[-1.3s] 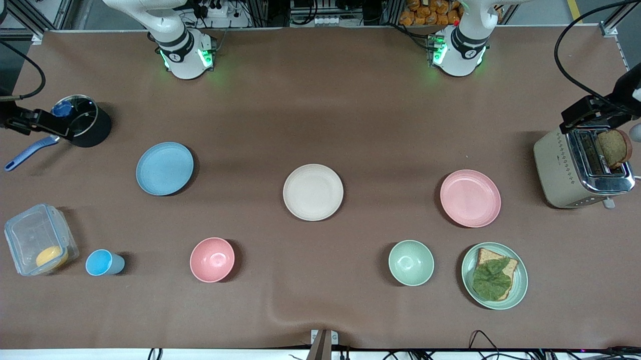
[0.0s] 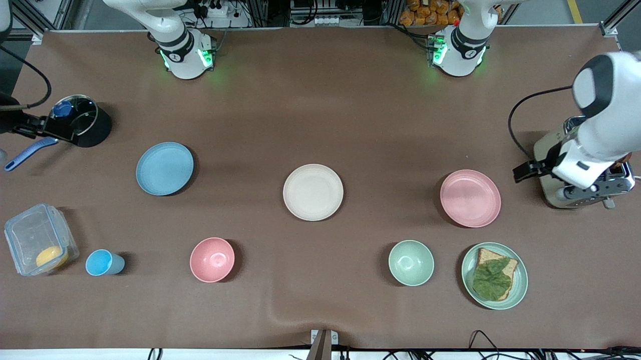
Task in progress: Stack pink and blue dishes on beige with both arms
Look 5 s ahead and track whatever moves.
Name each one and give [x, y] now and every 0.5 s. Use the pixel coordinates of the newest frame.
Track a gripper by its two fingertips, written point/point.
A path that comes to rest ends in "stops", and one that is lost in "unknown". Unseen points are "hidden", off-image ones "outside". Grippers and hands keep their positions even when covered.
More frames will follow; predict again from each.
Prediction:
pink plate: [471, 198] [471, 198] [471, 198] [471, 201] [472, 207] [460, 211] [418, 201] [360, 193] [338, 190] [320, 189] [314, 188]
blue plate: [164, 168] [164, 168] [164, 168] [164, 168] [164, 168] [167, 169] [164, 170] [161, 172] [172, 172] [187, 173] [203, 172]
robot's left gripper: [517, 181]/[550, 176] [497, 194]/[524, 189] [488, 203]/[512, 197] [491, 204]/[510, 199] [497, 203]/[499, 203] [492, 208]/[493, 208] [452, 196]/[454, 196] [389, 188]/[391, 188] [348, 187]/[350, 187] [342, 184]/[344, 184] [340, 183]/[341, 183]
robot's right gripper: [38, 136]/[77, 141] [49, 146]/[82, 153] [88, 163]/[114, 165] [110, 165]/[134, 165] [131, 170]/[151, 169] [142, 171]/[147, 170] [140, 170]/[141, 170] [130, 172]/[131, 172] [134, 172]/[135, 172] [151, 171]/[152, 171] [171, 170]/[172, 170]

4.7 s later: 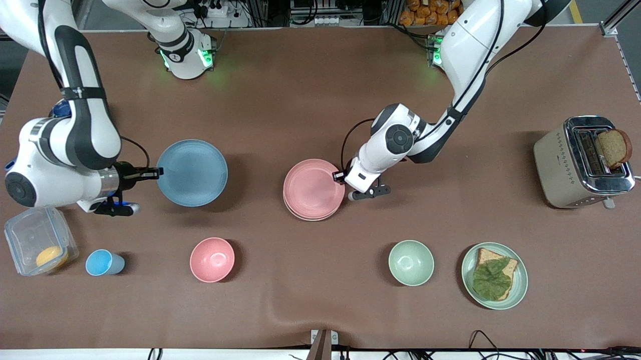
blue plate: [192, 173] [213, 173] [241, 176] [265, 174] [295, 181] [302, 185] [308, 188] stops
robot's left gripper: [340, 183]/[341, 183] [340, 183]/[341, 183] [333, 187]/[344, 185] [343, 196]/[369, 192] [406, 199]/[436, 189] [481, 176]/[516, 163] [528, 157]/[568, 146] [549, 154]/[592, 146] [539, 142]/[581, 137] [536, 134]/[578, 130] [532, 132]/[574, 128]
robot's right gripper: [160, 170]/[161, 170] [184, 169]/[186, 170] [211, 175]/[212, 175] [235, 174]/[236, 174] [267, 180]/[268, 180] [280, 186]/[281, 186] [283, 187]/[286, 187] [270, 193]/[292, 193] [197, 199]/[223, 203] [124, 197]/[153, 199] [46, 162]/[83, 166]

